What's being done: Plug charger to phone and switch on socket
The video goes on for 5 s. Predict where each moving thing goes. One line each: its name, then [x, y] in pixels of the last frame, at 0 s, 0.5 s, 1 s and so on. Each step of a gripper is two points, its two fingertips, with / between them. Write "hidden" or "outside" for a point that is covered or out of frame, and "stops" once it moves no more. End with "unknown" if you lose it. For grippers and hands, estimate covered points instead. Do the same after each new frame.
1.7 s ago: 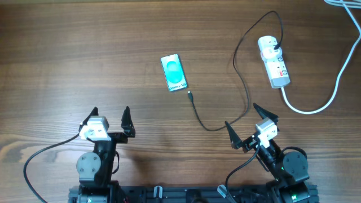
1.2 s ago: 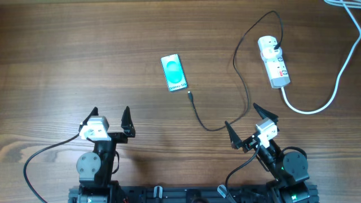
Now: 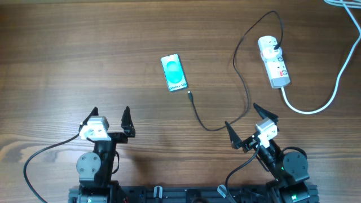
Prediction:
robot's left gripper: [97, 108]/[127, 107] [97, 108]/[127, 107] [97, 108]/[127, 107] [96, 107]/[125, 106] [85, 96]/[118, 97] [96, 72]/[128, 63] [120, 68]/[120, 68] [119, 69]/[119, 69] [136, 73]/[138, 73] [154, 73]/[163, 71] [157, 63]/[166, 60]

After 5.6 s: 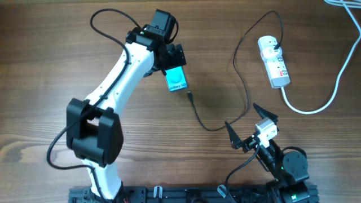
robot's left gripper: [154, 69]/[180, 62] [158, 76]/[183, 69] [163, 80]/[187, 75] [164, 81]/[186, 76] [160, 75]/[184, 70] [161, 72]/[185, 67] [161, 77]/[183, 73] [161, 76]/[183, 72] [163, 75]/[182, 70] [160, 79]/[181, 75] [159, 80]/[182, 76]

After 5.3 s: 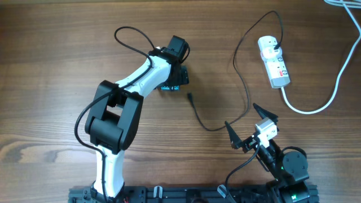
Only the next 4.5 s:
phone with teal screen: [169, 72] [168, 72] [167, 73] [167, 73] [167, 73] [167, 74] [167, 76] [166, 80] stops
robot's left gripper: [157, 83]/[181, 80] [159, 77]/[177, 75] [156, 77]/[180, 75] [157, 77]/[179, 75] [156, 78]/[179, 76] [156, 77]/[178, 75] [159, 79]/[176, 78] [160, 88]/[176, 86] [158, 86]/[182, 82] [153, 86]/[177, 81]

